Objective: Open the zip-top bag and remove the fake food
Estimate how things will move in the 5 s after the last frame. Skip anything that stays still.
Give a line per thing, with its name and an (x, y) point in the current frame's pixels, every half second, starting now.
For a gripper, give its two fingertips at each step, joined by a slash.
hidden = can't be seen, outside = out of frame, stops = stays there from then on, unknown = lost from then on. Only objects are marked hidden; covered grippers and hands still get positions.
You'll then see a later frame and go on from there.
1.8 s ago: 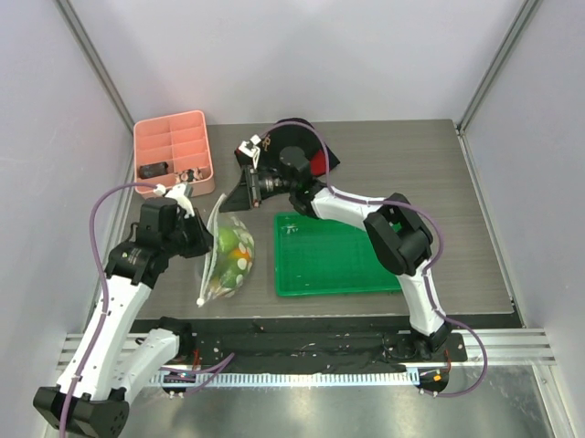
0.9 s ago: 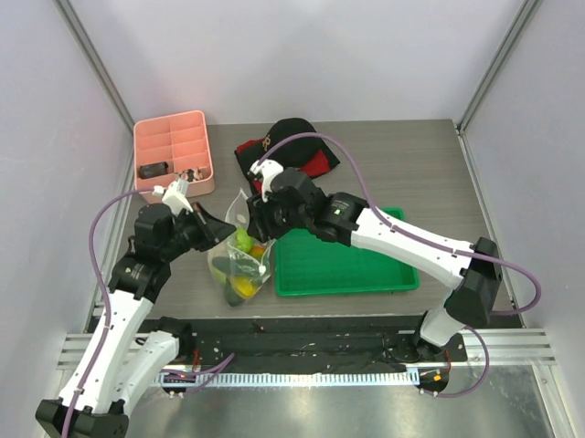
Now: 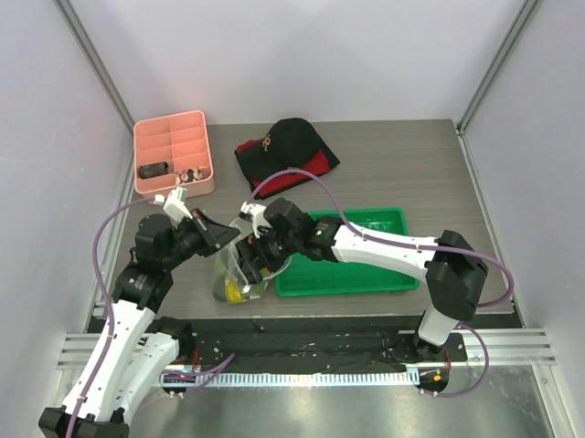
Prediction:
clear zip-top bag with white dots: (245, 262) (237, 258) (231, 255) (229, 256) (229, 256) (229, 257) (229, 257) (229, 256) (224, 252) stops
dark green cucumber: (243, 266) (243, 256) (252, 249) (300, 239) (310, 239) (295, 251) (291, 263) (307, 270) (312, 274) stops
round bumpy green fruit: hidden hidden (240, 245) (240, 247) (240, 248) (241, 249) (242, 249) (241, 250) (236, 238) stops
orange and green mango: (256, 269) (247, 267) (238, 266) (235, 268) (235, 269) (236, 270) (237, 270) (237, 268) (236, 258) stops
yellow star fruit: (234, 289) (223, 282) (213, 276) (210, 275) (210, 275) (211, 276) (211, 275) (213, 274) (217, 270) stops
white cauliflower with green leaves: (229, 261) (222, 245) (217, 234) (217, 236) (217, 236) (217, 237) (218, 237) (218, 237) (212, 236) (209, 235) (206, 237)
dark green avocado: (223, 289) (210, 282) (199, 275) (197, 275) (197, 275) (197, 275) (197, 275) (198, 275) (201, 275) stops
robot's left gripper: (237, 229)/(237, 229) (238, 232)/(238, 232) (235, 238)/(235, 238) (226, 233)/(226, 233) (228, 234)/(228, 234) (230, 235)/(230, 235) (232, 234)/(232, 234) (232, 233)/(232, 233) (225, 234)/(225, 234) (216, 238)/(216, 238) (224, 242)/(224, 242)
robot's right gripper: (239, 283)/(257, 268) (244, 277)/(254, 271) (256, 260)/(267, 252) (325, 252)/(337, 247) (314, 261)/(325, 259) (289, 266)/(309, 262) (265, 266)/(281, 256) (238, 264)/(254, 251) (228, 252)/(251, 230) (222, 242)/(244, 224) (230, 245)/(246, 232)

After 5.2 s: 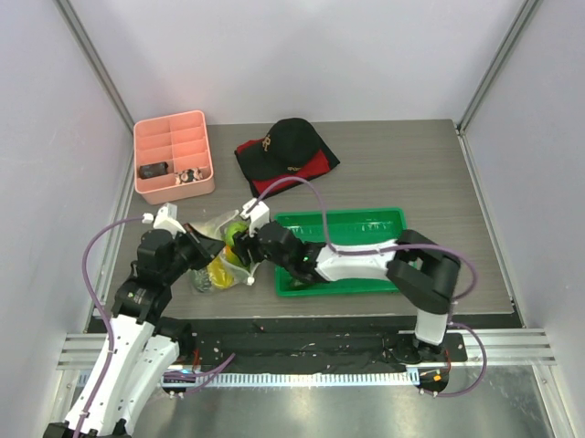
round bumpy green fruit: (237, 235) (288, 233) (299, 242) hidden hidden hidden (309, 240) (311, 240) (311, 241) (308, 241) (302, 240)
orange and green mango: (235, 255) (236, 258) (235, 262) (237, 265) (238, 260) (241, 259) hidden (262, 240) (310, 231) (337, 247) (335, 247)
robot's right gripper: (234, 248)/(251, 235) (284, 245)/(302, 236) (292, 255)/(314, 246) (261, 250)/(284, 237) (236, 266)/(251, 260) (226, 272)/(249, 262) (239, 270)/(255, 262) (250, 257)/(266, 247) (329, 235)/(348, 232) (322, 249)/(345, 244) (288, 235)/(316, 223)

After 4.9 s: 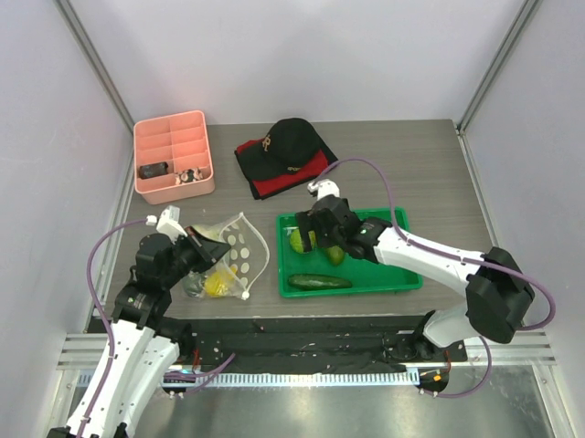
clear zip-top bag with white dots: (227, 258) (225, 261) (221, 262) (214, 262) (211, 261) (219, 263) (225, 264) (229, 265) (228, 264) (228, 264) (246, 275)
yellow star fruit: (218, 282) (220, 285) (218, 285) (211, 286) (209, 284) (228, 272) (251, 263) (307, 246) (331, 261) hidden hidden
white cauliflower with green leaves: (205, 244) (206, 244) (208, 244) (206, 243) (204, 241) (210, 241) (216, 244) (220, 245) (220, 246) (221, 247) (238, 272)
dark green avocado: (194, 285) (195, 285) (195, 285) (192, 286) (189, 285) (194, 285) (199, 285) (202, 286) (201, 285) (201, 285) (229, 303)
robot's right gripper: (303, 239)/(333, 229) (239, 259)/(254, 249) (223, 276)/(238, 260) (217, 284)/(236, 267) (209, 281)/(221, 269) (229, 273)/(235, 269) (246, 265)/(253, 260) (306, 238)/(315, 235) (326, 256)/(347, 250) (278, 253)/(301, 239) (238, 263)/(249, 253)

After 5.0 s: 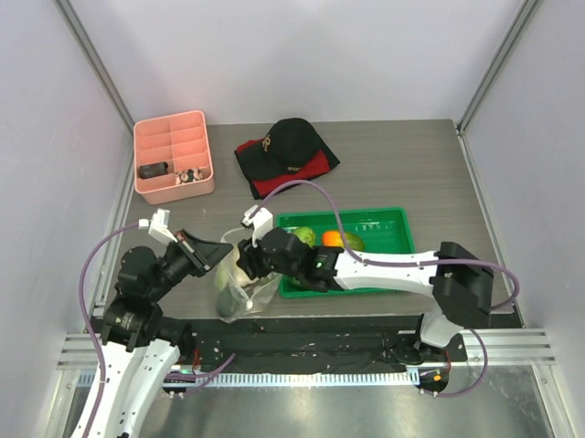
clear zip-top bag with white dots: (246, 275) (251, 277) (246, 277) (246, 277) (247, 269) (244, 265) (246, 272) (247, 273) (238, 257) (228, 251) (231, 253)
white cauliflower with green leaves: (238, 271) (245, 281) (240, 276) (244, 273) (243, 261) (240, 258) (239, 259) (234, 256) (241, 219) (324, 220) (379, 249)
dark green avocado: (229, 302) (238, 308) (230, 304) (231, 305) (234, 295) (230, 293) (238, 301) (249, 302) (247, 284) (228, 278) (214, 283)
robot's left gripper: (231, 244)/(231, 244) (232, 249)/(232, 249) (228, 251)/(228, 251) (226, 254)/(226, 254) (224, 254)/(224, 254) (221, 251)/(221, 251) (216, 235)/(216, 235) (214, 245)/(214, 245) (213, 247)/(213, 247) (203, 239)/(203, 239) (217, 240)/(217, 240)
robot's right gripper: (238, 263)/(249, 253) (233, 274)/(256, 256) (224, 270)/(248, 251) (242, 262)/(244, 261) (243, 257)/(249, 252) (240, 256)/(248, 251) (227, 274)/(235, 267) (239, 253)/(248, 244) (234, 212)/(240, 206) (349, 201)/(360, 201) (375, 239)/(403, 244)

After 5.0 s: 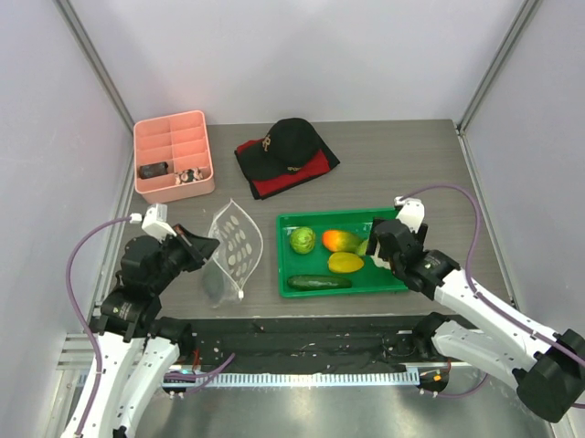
clear zip-top bag with white dots: (231, 253) (230, 251) (229, 253) (234, 251) (242, 251) (241, 259) (240, 267) (241, 263) (240, 270) (239, 276) (238, 256)
white cauliflower with green leaves: (380, 250) hidden hidden (388, 261) (388, 262) hidden hidden hidden (388, 262) stops
dark green avocado: (214, 283) (215, 283) (215, 283) (228, 276) (249, 270) (244, 286) (236, 292) (245, 288) (248, 300) (246, 311) (240, 290)
robot's left gripper: (217, 240)/(217, 240) (220, 236)/(220, 236) (217, 236)/(217, 236) (221, 234)/(221, 234) (223, 234)/(223, 234) (219, 249)/(219, 249) (224, 247)/(224, 247) (221, 250)/(221, 250) (218, 258)/(218, 258) (217, 260)/(217, 260) (219, 238)/(219, 238)
robot's right gripper: (375, 239)/(404, 244) (293, 234)/(323, 225) (231, 241)/(238, 238) (227, 246)/(233, 244) (228, 248)/(236, 245) (237, 275)/(255, 266) (238, 276)/(257, 267) (234, 266)/(256, 251) (242, 286)/(261, 272) (239, 294)/(254, 283) (236, 272)/(251, 261)

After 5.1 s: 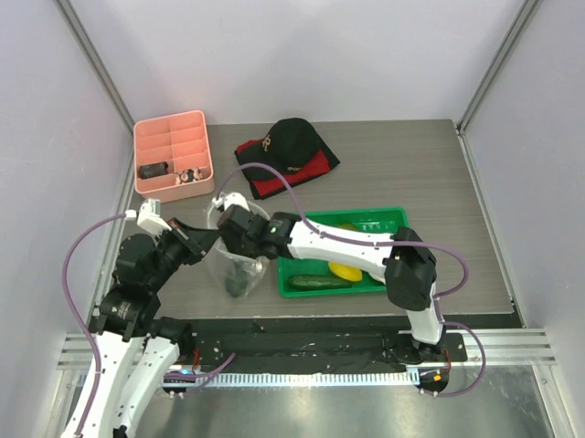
clear zip-top bag with white dots: (238, 250) (241, 250) (240, 251) (236, 257) (234, 259) (235, 253) (238, 251) (239, 250) (241, 255) (246, 261) (246, 261)
dark green avocado: (238, 283) (239, 276) (238, 277) (234, 282) (239, 284) (250, 279) (246, 280) (244, 281) (242, 284) (240, 293) (239, 297)
robot's left gripper: (218, 230)/(218, 230) (220, 243)/(220, 243) (217, 246)/(217, 246) (216, 250)/(216, 250) (215, 253)/(215, 253) (213, 252)/(213, 252) (196, 249)/(209, 239) (201, 269)/(201, 269) (222, 286)/(222, 286) (229, 277)/(229, 277) (210, 269)/(210, 269)
robot's right gripper: (235, 257)/(251, 247) (235, 269)/(245, 264) (233, 268)/(245, 263) (222, 276)/(245, 269) (224, 279)/(238, 275) (236, 262)/(249, 255) (230, 261)/(253, 249) (242, 256)/(247, 254) (244, 268)/(248, 266) (237, 283)/(247, 278) (236, 284)/(253, 277)

